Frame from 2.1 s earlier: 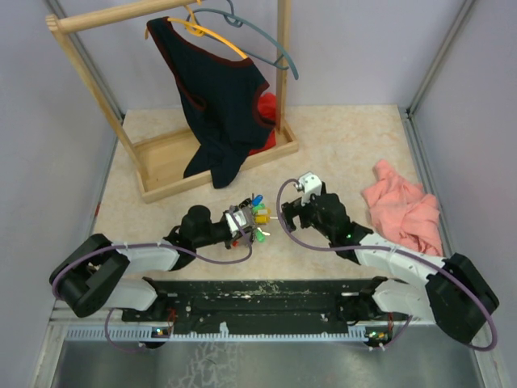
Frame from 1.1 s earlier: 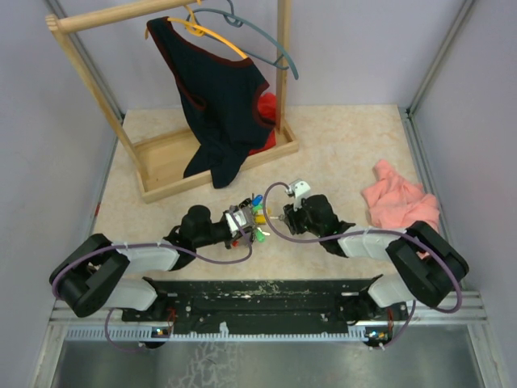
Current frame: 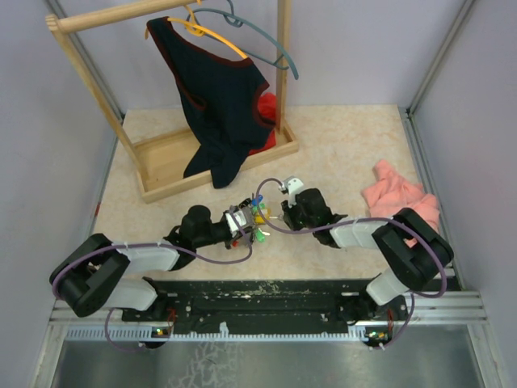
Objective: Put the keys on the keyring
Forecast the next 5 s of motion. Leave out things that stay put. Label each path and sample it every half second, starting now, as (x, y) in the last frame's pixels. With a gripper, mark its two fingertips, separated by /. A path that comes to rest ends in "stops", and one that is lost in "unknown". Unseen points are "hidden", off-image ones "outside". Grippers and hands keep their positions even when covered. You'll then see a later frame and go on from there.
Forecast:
grey keyring with red handle and tags: (247, 225) (247, 225) (247, 227) (246, 231) (246, 233) (246, 234) stops
robot's left gripper: (253, 229)/(253, 229) (253, 229)/(253, 229) (254, 231)/(254, 231) (256, 236)/(256, 236) (257, 241)/(257, 241) (257, 243)/(257, 243) stops
robot's right gripper: (284, 217)/(287, 215) (285, 216)/(286, 216) (279, 214)/(279, 214) (269, 231)/(269, 230) (266, 235)/(266, 235) (263, 239)/(263, 238) (263, 245)/(263, 244) stops

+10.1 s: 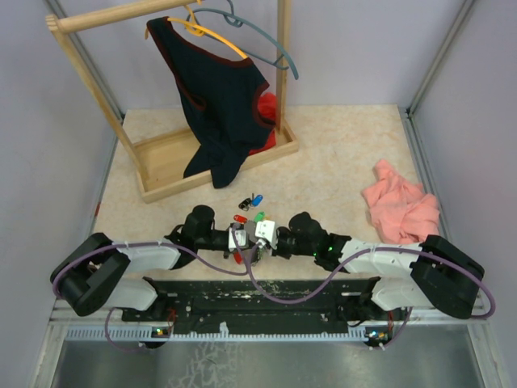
robot's left gripper: (258, 247)/(258, 247) (258, 247)/(258, 247) (257, 241)/(257, 241) (255, 238)/(255, 238) (255, 235)/(255, 235) (255, 233)/(255, 233) (255, 232)/(255, 232) (255, 231)/(255, 231) (256, 231)/(256, 231) (254, 228)/(254, 228) (249, 225)/(249, 225)
robot's right gripper: (262, 245)/(263, 244) (261, 247)/(261, 247) (264, 243)/(264, 241) (268, 244)/(272, 233) (262, 246)/(268, 231) (259, 238)/(266, 225) (261, 235)/(267, 225) (261, 235)/(266, 227) (261, 228)/(263, 225) stops

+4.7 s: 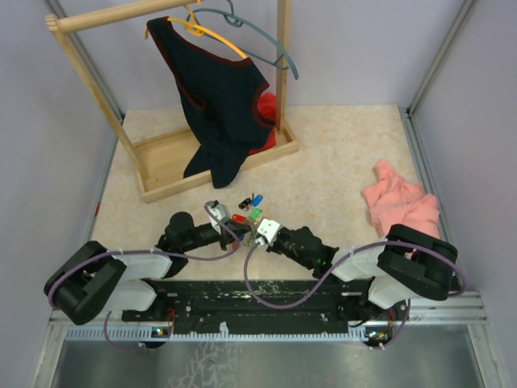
key with yellow tag: (258, 223) (262, 221) (266, 219) stops
robot's left gripper: (250, 227)/(250, 227) (248, 226)/(248, 228) (249, 227)/(251, 233) (253, 222)/(253, 228) (257, 221)/(257, 227) (259, 226)/(258, 230) (260, 226)/(259, 231) (259, 228)/(259, 228) (254, 220)/(254, 220) (255, 217)/(256, 218) (257, 221)/(257, 228)

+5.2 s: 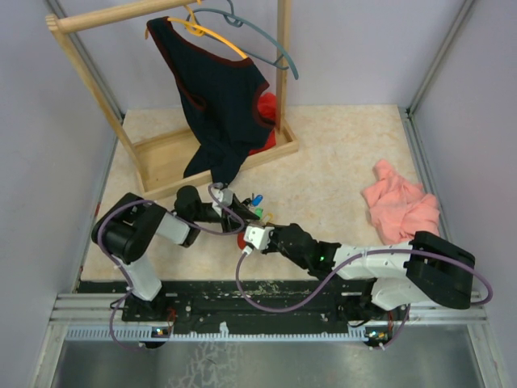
robot's left gripper: (259, 219)/(259, 227) (260, 225)/(259, 231) (262, 229)/(261, 232) (261, 229)/(261, 229) (258, 222)/(258, 222) (256, 218)/(256, 218) (252, 216)/(252, 217) (247, 217)/(248, 221) (252, 224)/(253, 229) (252, 225)/(253, 232) (254, 221)/(254, 228)

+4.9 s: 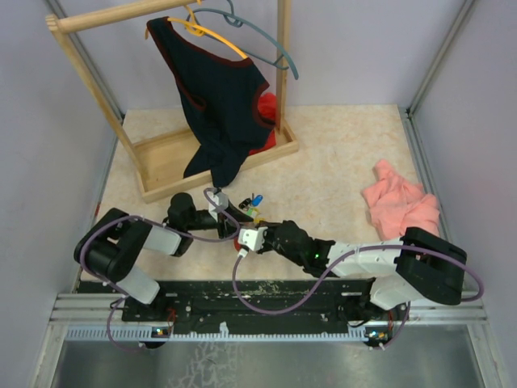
grey keyring with red handle and tags: (248, 230) (248, 230) (249, 230) (252, 230) (254, 231) (255, 231) (264, 230) (273, 228) (280, 227) stops
key with yellow tag: (258, 220) (258, 221) (258, 221) (265, 224) (267, 222) (267, 216) (270, 212) (273, 209) stops
robot's left gripper: (253, 220)/(254, 229) (255, 227)/(255, 232) (255, 226)/(255, 226) (254, 221)/(254, 221) (255, 221)/(255, 221) (238, 207)/(244, 214) (214, 198)/(233, 210) (197, 201)/(220, 206) (186, 204)/(210, 207) (186, 212)/(209, 214) (187, 211)/(210, 213)
robot's right gripper: (259, 222)/(259, 221) (259, 223)/(260, 222) (262, 222)/(263, 222) (263, 227)/(264, 227) (263, 227)/(263, 227) (270, 222)/(270, 222) (296, 215)/(296, 214) (299, 220)/(311, 214) (313, 211)/(340, 208) (328, 207)/(357, 209) (329, 207)/(358, 209)

